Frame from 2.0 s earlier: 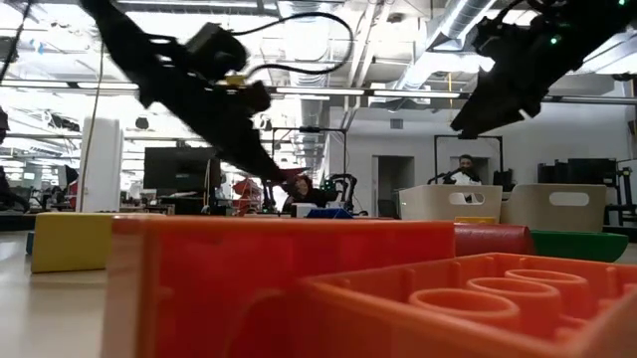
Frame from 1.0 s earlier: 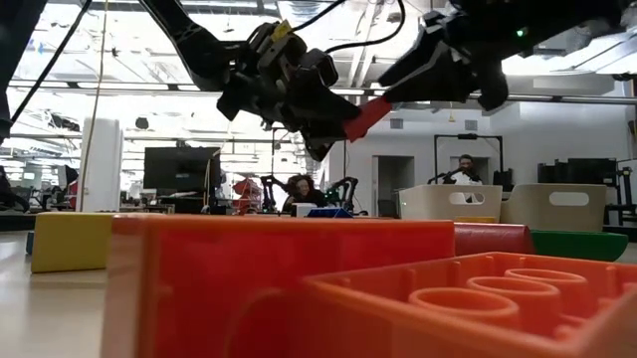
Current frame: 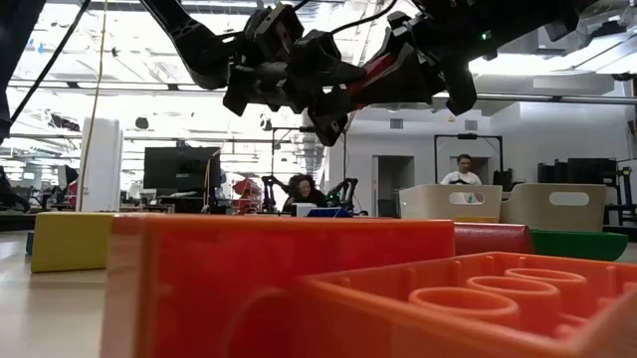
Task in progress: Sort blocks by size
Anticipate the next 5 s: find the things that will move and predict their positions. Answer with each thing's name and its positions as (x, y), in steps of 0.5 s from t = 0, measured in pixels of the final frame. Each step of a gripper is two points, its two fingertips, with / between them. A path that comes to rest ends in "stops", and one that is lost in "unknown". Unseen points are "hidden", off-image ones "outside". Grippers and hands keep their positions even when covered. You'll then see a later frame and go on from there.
flat red block: (370, 82) (370, 91) (411, 103) (491, 135) (527, 157) hidden hidden hidden hidden hidden hidden
robot's left gripper: (373, 98)/(366, 82) (375, 104)/(369, 83) (350, 113)/(345, 91) (325, 157)/(328, 149) (279, 138)/(278, 134) (243, 171)/(238, 170) (256, 151)/(251, 151) (282, 137)/(280, 135) (279, 142)/(277, 142) (274, 146)/(269, 146) (274, 142)/(269, 140)
robot's right gripper: (353, 100)/(349, 87) (351, 96)/(350, 90) (400, 111)/(400, 106) (496, 151)/(504, 148) (519, 173)/(533, 167) (496, 155)/(513, 150) (519, 172)/(539, 167) (527, 207)/(545, 205) (519, 227)/(538, 224) stops

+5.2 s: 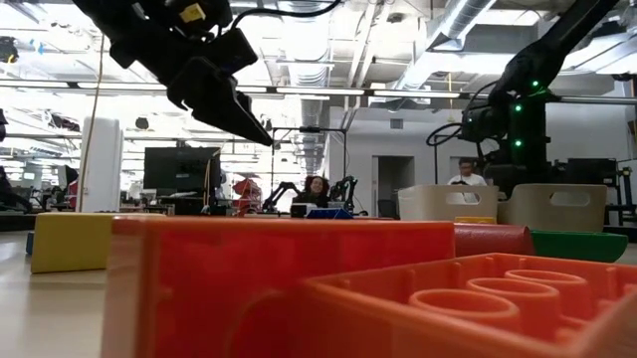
beige plastic bin: (449, 208) (449, 208) (450, 204) (442, 208) (442, 208) (432, 208) (421, 207) (411, 207) stops
beige plastic bin: (553, 210) (553, 210) (553, 210) (553, 210) (553, 210) (543, 210) (531, 209) (519, 209) stops
robot's left gripper: (271, 145)/(265, 143) (269, 147)/(262, 145) (273, 138)/(266, 136) (272, 139)/(264, 137) (272, 138)/(266, 137) (271, 138)/(262, 138) (272, 137)/(263, 137) (305, 113)/(305, 117) (311, 128)/(315, 128) (315, 114)/(321, 99) (327, 44)/(333, 22)
robot's right gripper: (523, 226)/(538, 223) (522, 227)/(537, 224) (528, 230)/(537, 227) (537, 226)/(537, 225) (525, 209)/(526, 209) (510, 230)/(525, 224) (507, 235)/(519, 234) (467, 208)/(480, 210) (474, 201)/(488, 202) (488, 168)/(502, 173) (508, 192)/(519, 196)

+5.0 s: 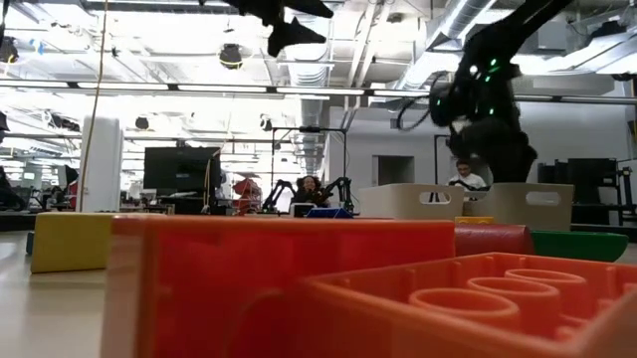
robot's left gripper: (327, 41)/(333, 20) (318, 46)/(325, 26) (310, 52)/(317, 32) (297, 41)/(303, 22) (296, 42)/(302, 23) (296, 42)/(302, 22) (296, 41)/(302, 21) (295, 43)/(301, 23) (290, 86)/(296, 70) (328, 147)/(336, 132) (348, 195)/(356, 188)
robot's right gripper: (510, 196)/(521, 200) (500, 191)/(508, 195) (525, 214)/(526, 218) (523, 226)/(523, 227) (502, 209)/(508, 207) (485, 214)/(487, 214) (498, 232)/(499, 231) (498, 232)/(500, 231) (434, 174)/(439, 176) (413, 167)/(424, 172) (436, 126)/(449, 134)

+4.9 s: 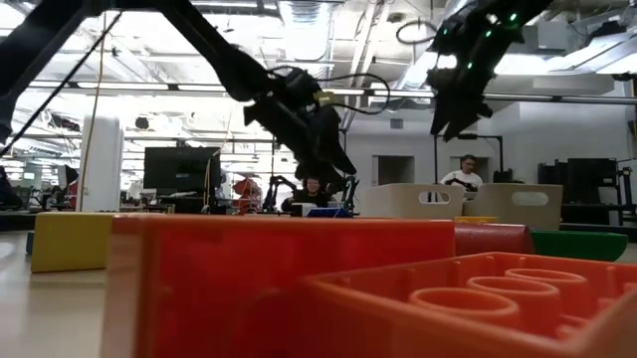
beige plastic bin: (411, 207) (416, 207) (420, 207) (420, 207) (419, 207) (415, 207) (415, 207) (416, 207) (423, 207) (429, 207) (435, 207)
beige plastic bin: (514, 209) (517, 209) (521, 209) (521, 209) (516, 208) (497, 206) (497, 209) (498, 209) (507, 209) (515, 210) (522, 210)
robot's left gripper: (345, 187)/(353, 176) (357, 202)/(368, 200) (366, 176)/(378, 171) (350, 105)/(357, 96) (324, 72)/(329, 63) (307, 82)/(313, 73) (307, 89)/(313, 79) (304, 92)/(309, 83) (310, 99)/(315, 89) (306, 96)/(312, 83) (303, 96)/(310, 84)
robot's right gripper: (433, 135)/(445, 141) (443, 103)/(454, 113) (455, 101)/(460, 109) (501, 157)/(503, 159) (518, 195)/(515, 191) (463, 168)/(468, 167) (421, 173)/(426, 175) (449, 204)/(456, 204) (428, 162)/(437, 165) (369, 171)/(377, 172) (379, 198)/(383, 196)

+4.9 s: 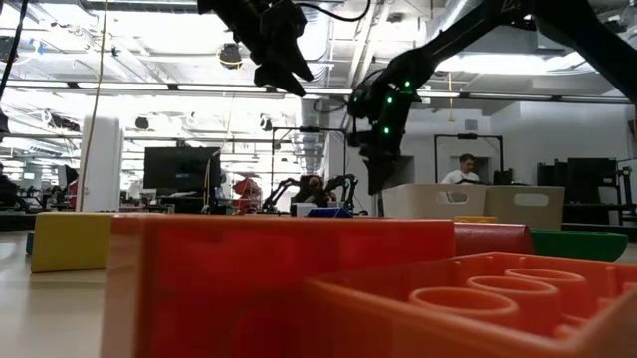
robot's left gripper: (304, 96)/(310, 83) (302, 98)/(308, 86) (291, 102)/(290, 86) (298, 93)/(295, 76) (236, 136)/(238, 115) (200, 170)/(201, 156) (196, 203)/(198, 193) (204, 203)/(178, 199) (200, 205)/(168, 201) (205, 247)/(175, 249) (205, 246)/(194, 247)
robot's right gripper: (372, 194)/(377, 193) (389, 183)/(394, 181) (376, 124)/(381, 130) (396, 117)/(404, 127) (473, 134)/(472, 140) (475, 139)/(470, 145) (488, 134)/(482, 142) (469, 129)/(465, 136) (449, 119)/(448, 128) (453, 125)/(452, 133) (453, 132)/(454, 139)

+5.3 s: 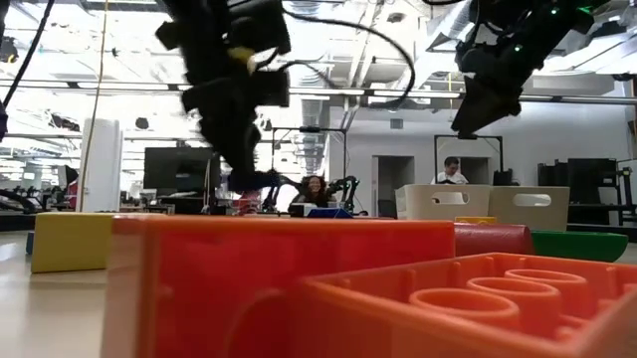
dark blue block: (253, 181) (361, 150) (422, 160) hidden hidden hidden hidden hidden hidden hidden hidden
robot's left gripper: (255, 192)/(252, 191) (361, 150)/(366, 146) (424, 166)/(433, 161) (401, 164)/(416, 154) (374, 137)/(383, 128) (341, 198)/(356, 188) (352, 218)/(372, 212) (338, 240)/(353, 237) (338, 245)/(345, 244) (358, 202)/(365, 197) (400, 147)/(407, 136)
robot's right gripper: (453, 129)/(460, 136) (464, 102)/(475, 110) (454, 89)/(466, 101) (457, 76)/(467, 88) (490, 91)/(496, 101) (490, 110)/(495, 119) (483, 97)/(487, 110) (481, 95)/(485, 109) (473, 87)/(477, 101) (470, 70)/(476, 82) (467, 73)/(475, 86)

